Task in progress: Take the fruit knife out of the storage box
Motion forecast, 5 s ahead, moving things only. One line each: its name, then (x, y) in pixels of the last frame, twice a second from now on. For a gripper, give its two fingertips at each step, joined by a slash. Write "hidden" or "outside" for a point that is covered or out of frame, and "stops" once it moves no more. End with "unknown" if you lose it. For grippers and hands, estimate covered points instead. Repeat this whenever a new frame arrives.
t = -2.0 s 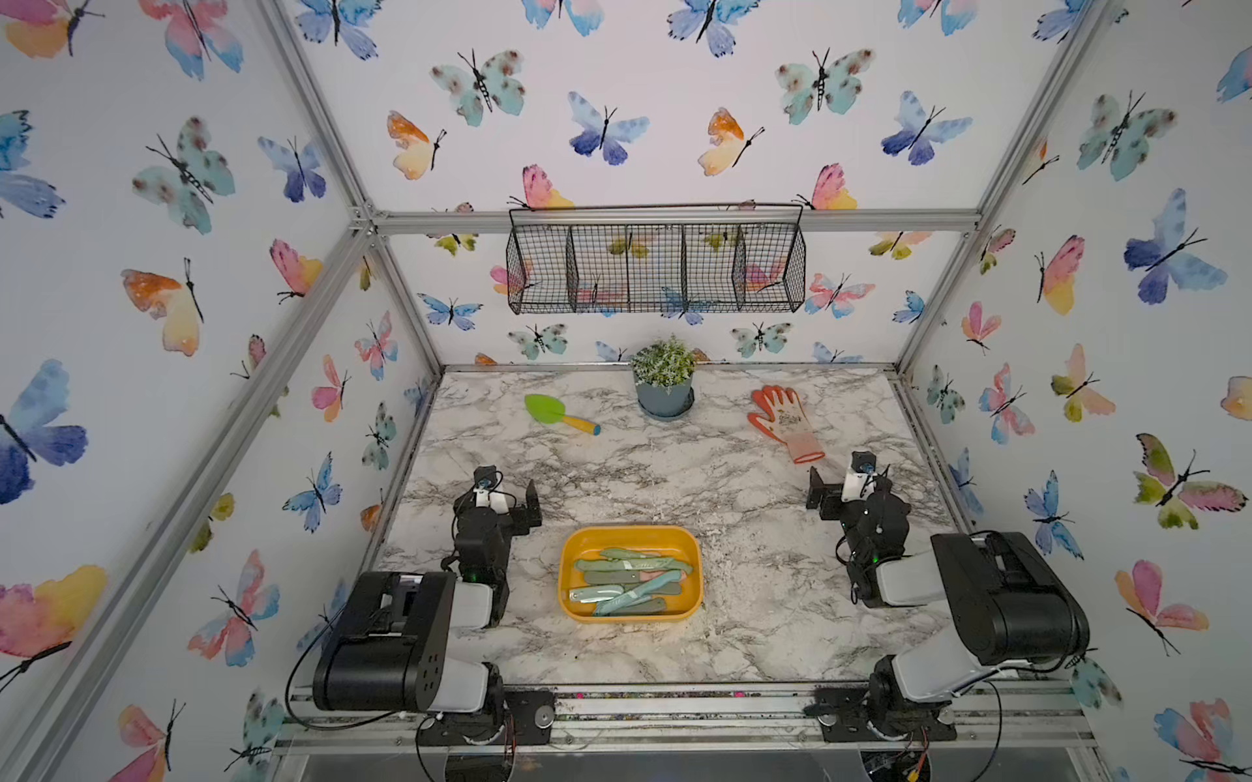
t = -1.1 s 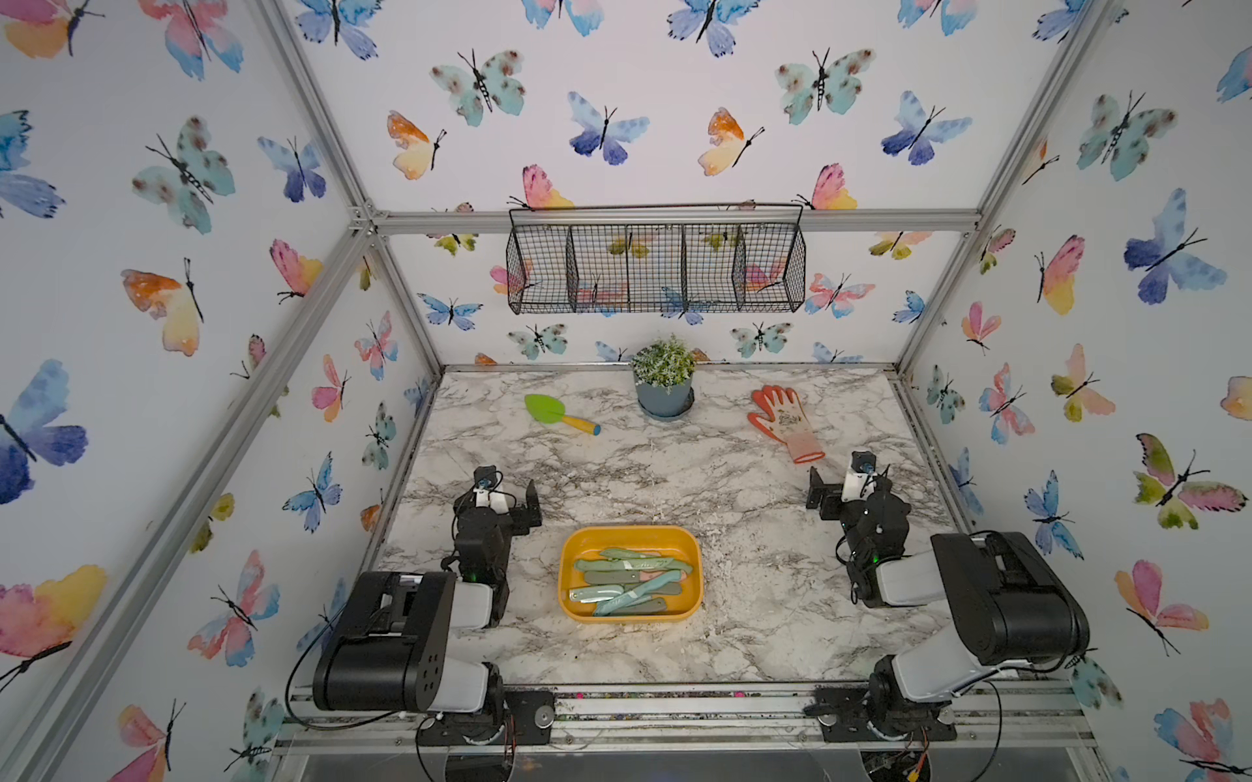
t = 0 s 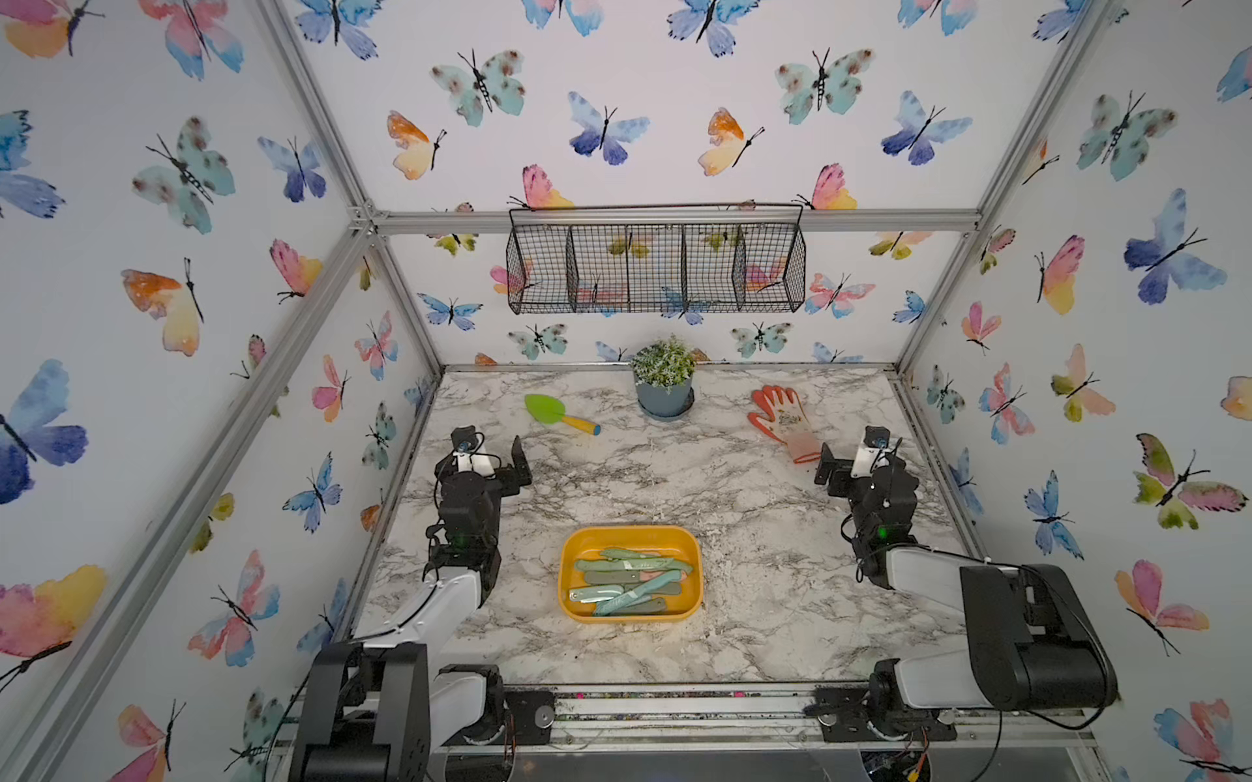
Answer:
robot's left gripper: (461, 447)/(513, 439) (439, 389)/(493, 371) (457, 445)/(506, 425) (453, 465)/(502, 443) stops
robot's right gripper: (830, 444)/(881, 449) (824, 400)/(873, 405) (689, 422)/(725, 393) (612, 513)/(622, 469) (618, 559)/(620, 532) (629, 567)/(631, 548) (634, 567)/(635, 550) (635, 562)/(635, 553) stops

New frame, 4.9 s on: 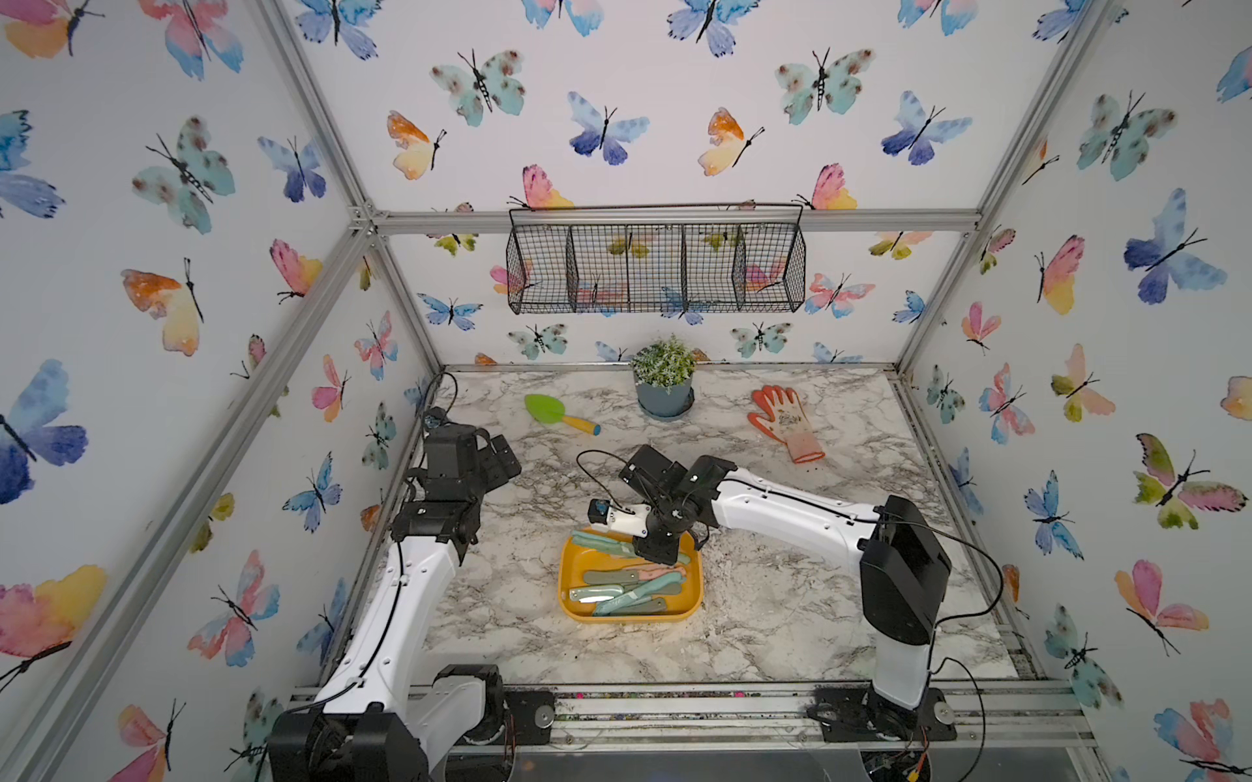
light green fruit knife: (626, 545) (638, 561) (638, 563) (634, 558) (634, 554) (634, 555) (634, 553) (634, 552) (634, 550) (633, 542) (647, 525)
robot's right gripper: (635, 549)/(636, 545) (647, 569)/(649, 557) (642, 573)/(646, 551) (648, 567)/(650, 554) (641, 563)/(645, 547) (640, 565)/(644, 549) (640, 558)/(642, 548) (641, 556)/(644, 544) (643, 553)/(644, 546) (646, 548)/(647, 545) (652, 529)/(653, 527)

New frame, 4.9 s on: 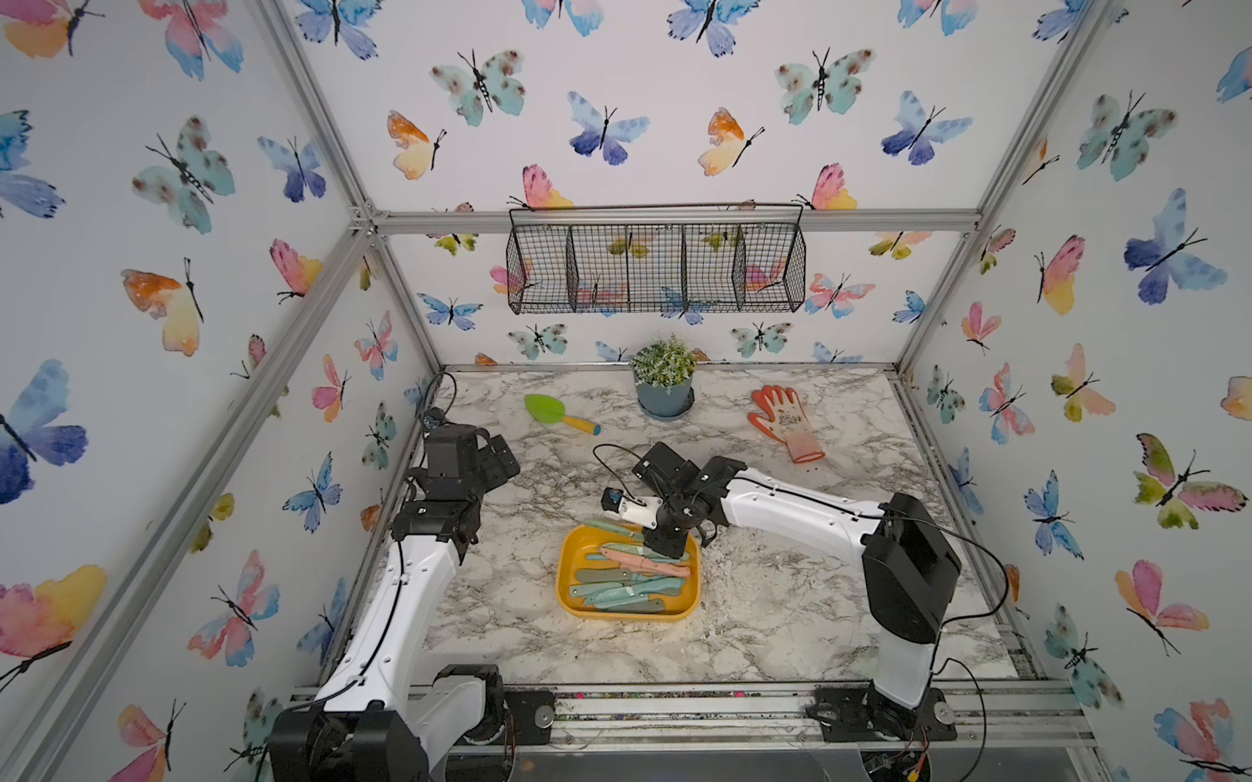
light green fruit knife: (636, 532) (692, 500) (712, 495) (711, 504) stops
robot's right gripper: (647, 536)/(647, 533) (708, 488)/(710, 486) (718, 515)/(719, 515) (716, 517)/(717, 517) (715, 516)/(717, 517) (712, 513)/(721, 517) (713, 472)/(728, 466) (638, 539)/(646, 517) (639, 567)/(646, 546) stops

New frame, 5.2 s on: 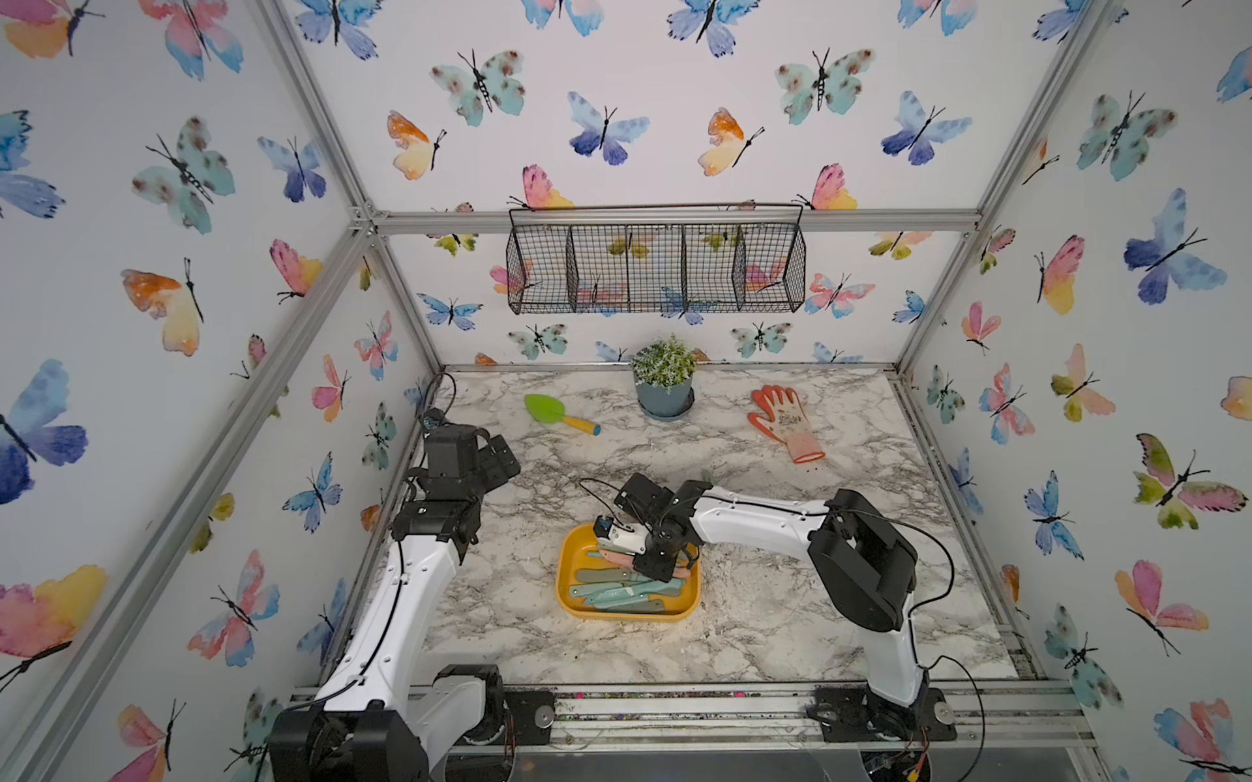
pink fruit knife: (642, 563) (642, 561) (638, 553) (648, 516) (692, 483) (720, 501) (726, 510) stops
robot's right gripper: (640, 568)/(644, 556) (638, 565)/(641, 557) (633, 557)/(634, 553) (642, 518)/(643, 514) (734, 465)/(736, 465) (723, 498)/(726, 499) (723, 508)/(725, 509) (723, 506)/(725, 507) (722, 502)/(730, 506) (722, 468)/(737, 462) (638, 534)/(644, 507)

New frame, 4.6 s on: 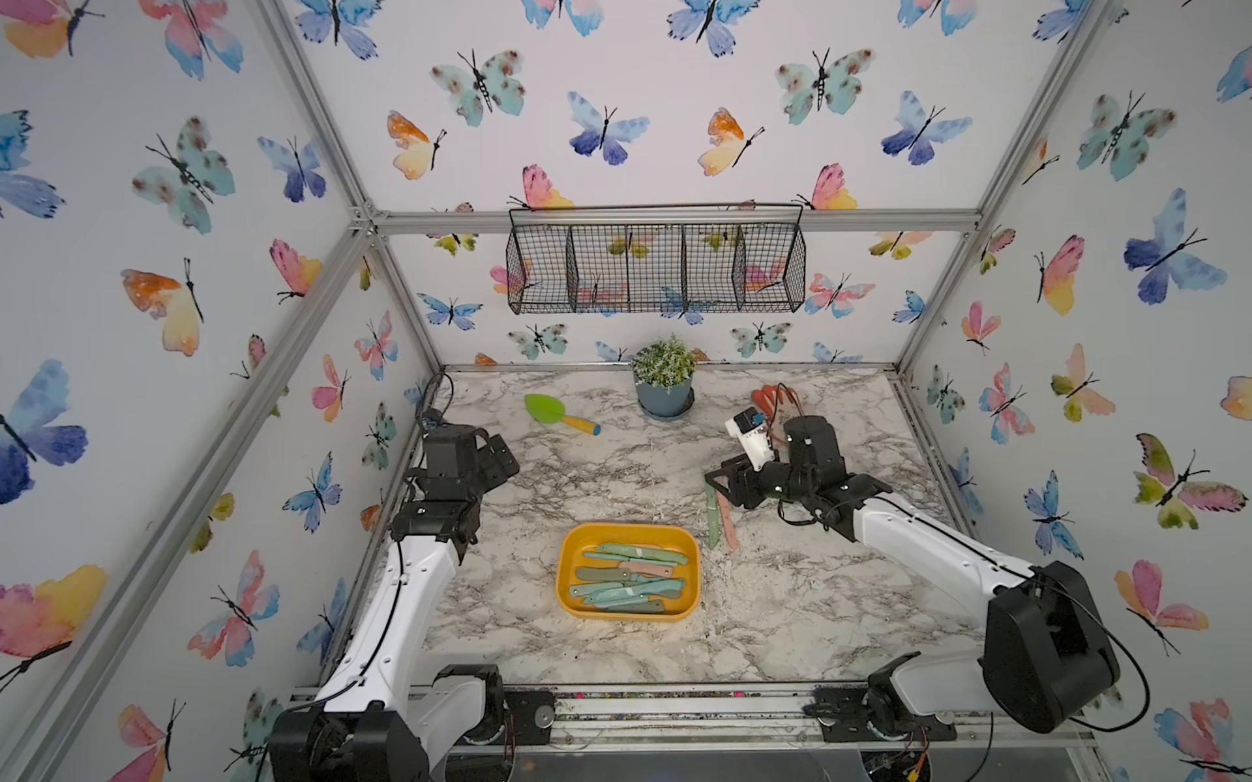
teal fruit knife: (634, 590) (634, 590) (634, 590) (634, 590) (632, 584) (631, 576) (630, 568) (632, 565) (633, 561) stops
robot's left gripper: (449, 469)/(498, 445) (458, 468)/(506, 445) (501, 486)/(548, 473) (517, 499)/(562, 494) stops
robot's right gripper: (705, 478)/(720, 466) (632, 547)/(638, 520) (648, 583)/(652, 558) (651, 594)/(654, 570) (652, 587)/(653, 574) (650, 584)/(651, 573) (644, 572)/(646, 562) (648, 564)/(650, 555) (645, 565)/(650, 550) stops

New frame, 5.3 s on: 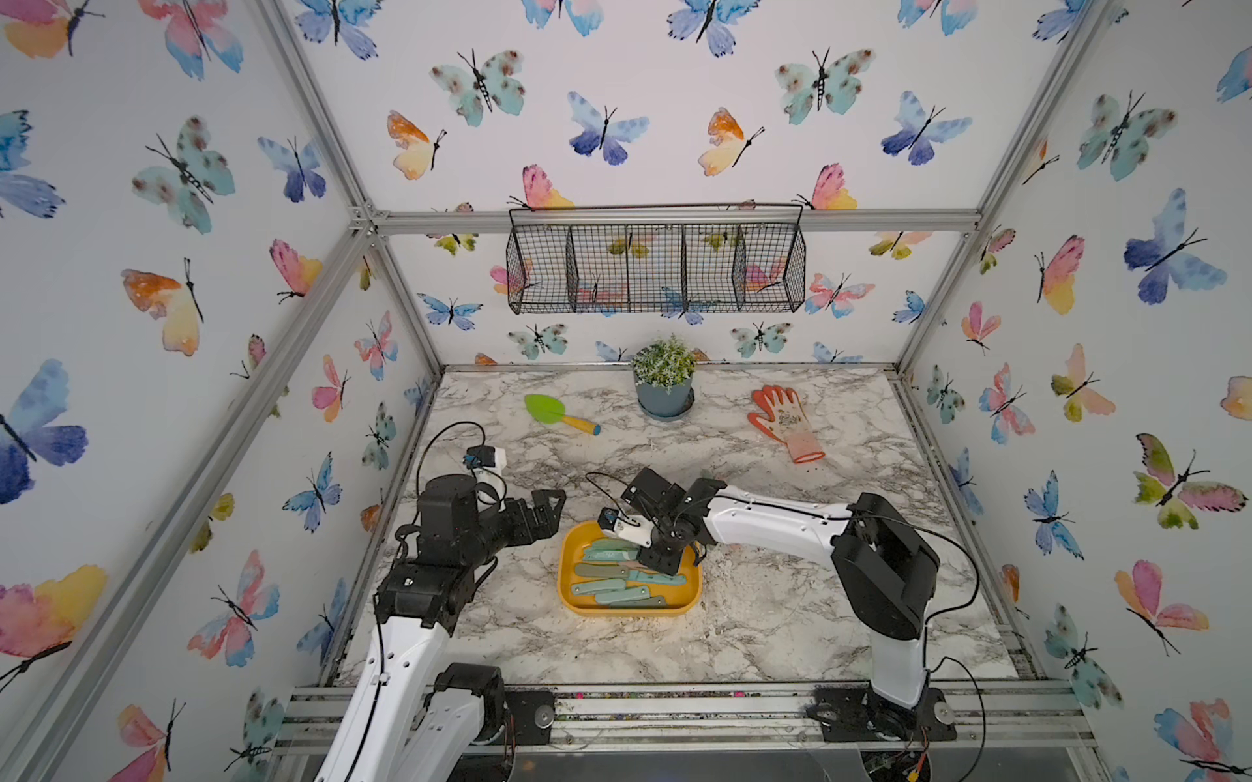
teal fruit knife: (636, 551) (636, 551) (636, 551) (632, 540) (632, 556) (630, 560) (630, 561) (626, 552) (675, 481) (743, 499) (739, 508)
robot's left gripper: (517, 498)/(562, 494) (516, 498)/(562, 493) (516, 498)/(561, 493) (516, 496)/(561, 492) (514, 496)/(560, 492) (513, 496)/(559, 491) (512, 496)/(558, 491) (511, 496)/(558, 491) (520, 496)/(566, 493) (563, 512)/(606, 518) (563, 512)/(607, 518)
robot's right gripper: (644, 559)/(649, 540) (645, 561)/(650, 543) (647, 559)/(650, 549) (644, 548)/(646, 539) (642, 563)/(644, 554) (640, 569)/(644, 552) (639, 568)/(641, 558) (637, 559)/(639, 550) (688, 500)/(694, 494) (748, 516)/(755, 515) (740, 521)/(747, 521)

